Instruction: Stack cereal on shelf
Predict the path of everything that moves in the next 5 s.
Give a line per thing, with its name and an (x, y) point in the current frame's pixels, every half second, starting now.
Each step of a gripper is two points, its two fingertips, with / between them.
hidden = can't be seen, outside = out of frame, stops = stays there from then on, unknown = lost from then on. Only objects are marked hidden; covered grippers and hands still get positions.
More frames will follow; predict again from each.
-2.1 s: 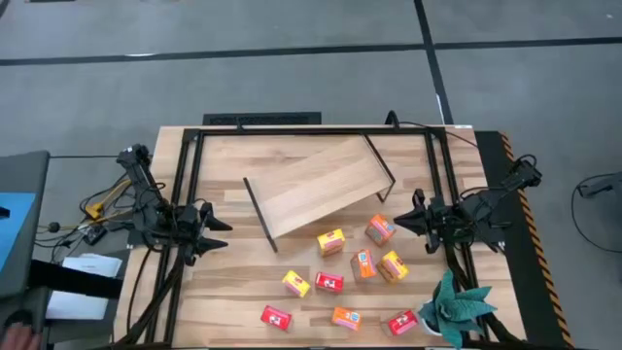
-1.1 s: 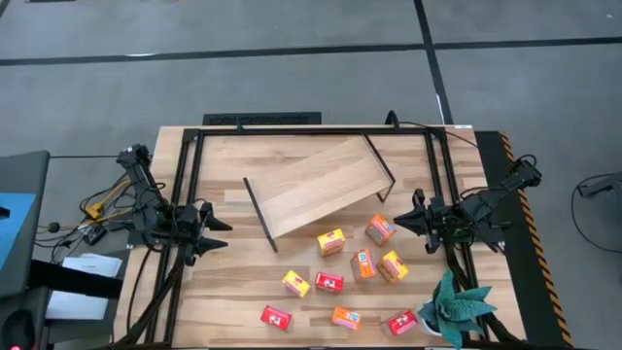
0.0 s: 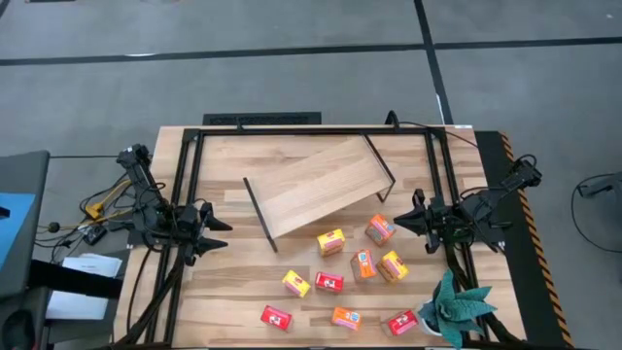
robot's left gripper: (232, 229)/(227, 243) (232, 229)/(227, 243) (232, 229)/(227, 243) (232, 229)/(227, 243) (232, 227)/(228, 242) (232, 223)/(229, 232) (228, 205)/(226, 206) (226, 201)/(224, 200) (224, 195)/(223, 195) stops
robot's right gripper: (394, 222)/(393, 219) (394, 222)/(393, 219) (394, 222)/(393, 219) (394, 222)/(393, 219) (394, 222)/(393, 219) (393, 216)/(393, 213) (393, 214)/(393, 212) (393, 215)/(393, 212) (393, 209)/(393, 207) (404, 198)/(403, 195) (408, 204)/(408, 186)

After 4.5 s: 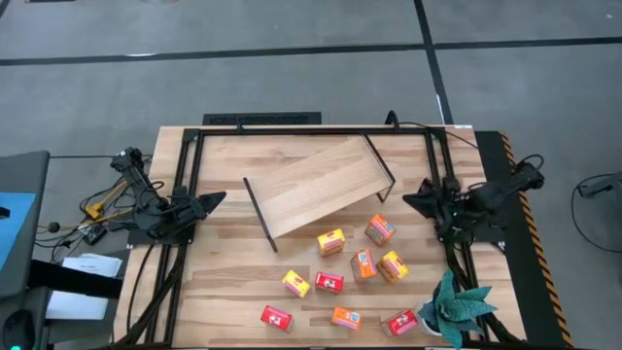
orange cereal box: (380, 230) (380, 230) (380, 230) (380, 230) (380, 230) (380, 230) (381, 222) (382, 202) (350, 197) (317, 191) (292, 186)
robot's right gripper: (404, 198)/(403, 195) (408, 204)/(408, 186) (396, 228)/(403, 207) (385, 228)/(396, 206) (376, 233)/(388, 211) (381, 230)/(389, 215) (385, 222)/(389, 215) (391, 199)/(393, 190) (352, 175)/(353, 165) (307, 187)/(304, 177) (297, 188)/(293, 178)

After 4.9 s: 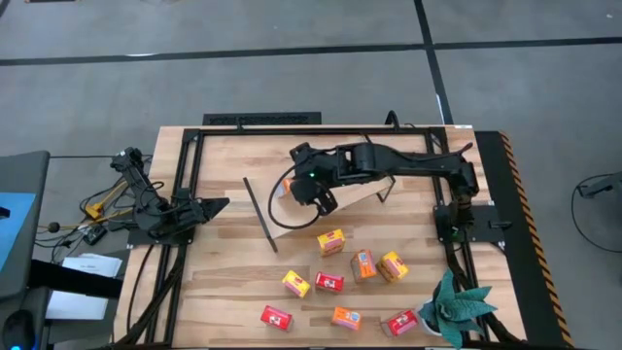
orange cereal box: (292, 187) (294, 186) (290, 184) (291, 183) (291, 183) (291, 183) (290, 183) (289, 179) (288, 179) (288, 176) (287, 173)
robot's right gripper: (298, 188)/(293, 179) (298, 185)/(292, 171) (295, 182)/(289, 167) (308, 178)/(306, 169) (310, 194)/(310, 194) (308, 195)/(308, 195) (300, 192)/(300, 192) (297, 187)/(297, 187) (291, 204)/(291, 204) (284, 196)/(284, 195) (284, 191)/(284, 190)

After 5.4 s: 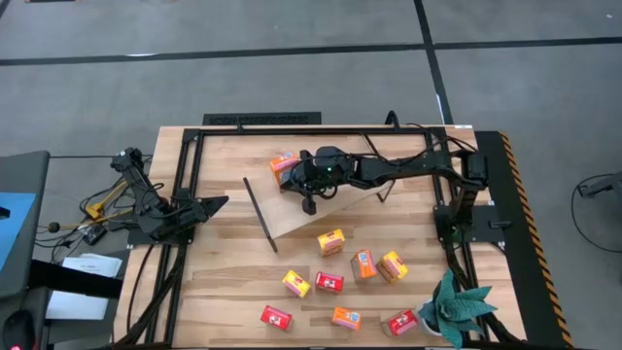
yellow cereal box: (330, 242) (330, 242) (330, 242) (330, 242) (329, 243) (330, 228) (331, 204) (333, 179) (326, 171) (321, 165) (320, 163)
robot's right gripper: (281, 189)/(281, 187) (319, 204)/(317, 195) (342, 243)/(335, 224) (335, 245)/(329, 227) (335, 248)/(330, 230) (333, 248)/(329, 234) (339, 243)/(335, 232) (342, 182)/(341, 170) (336, 161)/(333, 149) (328, 168)/(323, 156) (330, 168)/(323, 152)

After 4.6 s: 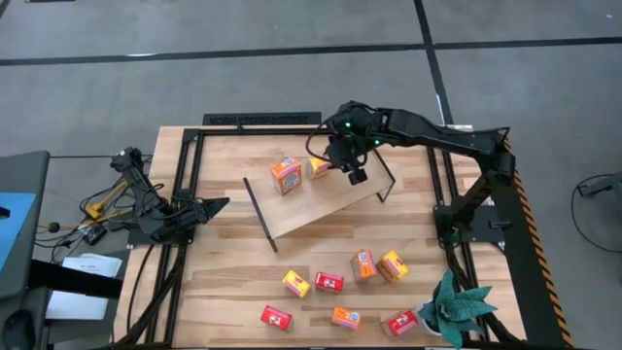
robot's right gripper: (329, 168)/(324, 155) (329, 167)/(322, 149) (340, 154)/(337, 135) (340, 168)/(339, 166) (330, 170)/(329, 168) (331, 164)/(331, 162) (331, 172)/(331, 171) (374, 230)/(374, 229) (412, 287)/(404, 273) (401, 304)/(392, 287) (398, 320)/(391, 303)

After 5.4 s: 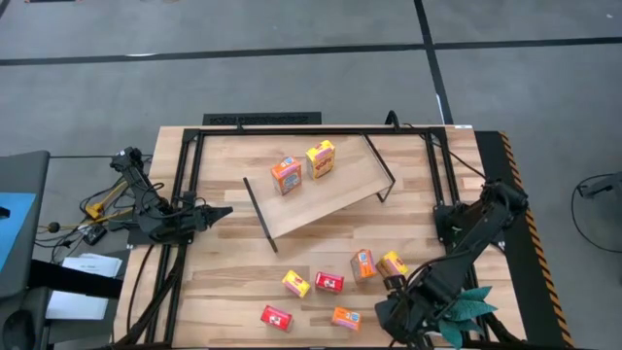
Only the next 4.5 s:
red cereal box: hidden hidden hidden hidden hidden (389, 314) (373, 256) (365, 169) (353, 146) (351, 150)
robot's right gripper: (401, 334)/(395, 317) (402, 343)/(393, 316) (400, 340)/(391, 313) (403, 334)/(395, 308) (400, 329)/(394, 309) (395, 324)/(392, 315) (382, 254)/(379, 244) (369, 164)/(367, 155) (359, 143)/(355, 135) (357, 152)/(353, 145)

